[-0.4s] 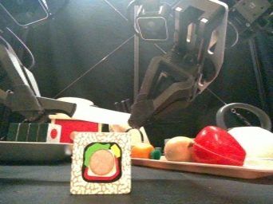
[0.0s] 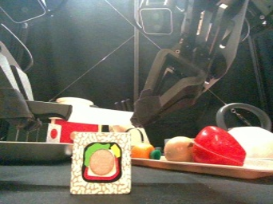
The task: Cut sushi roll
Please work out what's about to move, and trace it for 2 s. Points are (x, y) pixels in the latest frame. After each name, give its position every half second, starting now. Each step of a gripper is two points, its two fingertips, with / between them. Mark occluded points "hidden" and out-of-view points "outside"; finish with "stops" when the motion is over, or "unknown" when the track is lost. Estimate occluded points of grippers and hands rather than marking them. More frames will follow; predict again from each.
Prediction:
toy knife with black handle: (77, 114) (75, 129) (73, 152) (73, 161) (69, 161)
left gripper: (32, 126)/(40, 125) (26, 146)/(35, 143) (21, 174)/(30, 169) (23, 178)/(32, 172) (14, 181)/(25, 175)
right gripper: (137, 125)/(133, 121) (142, 139)/(137, 135) (139, 158)/(134, 153) (145, 180)/(138, 175) (150, 182)/(142, 177)

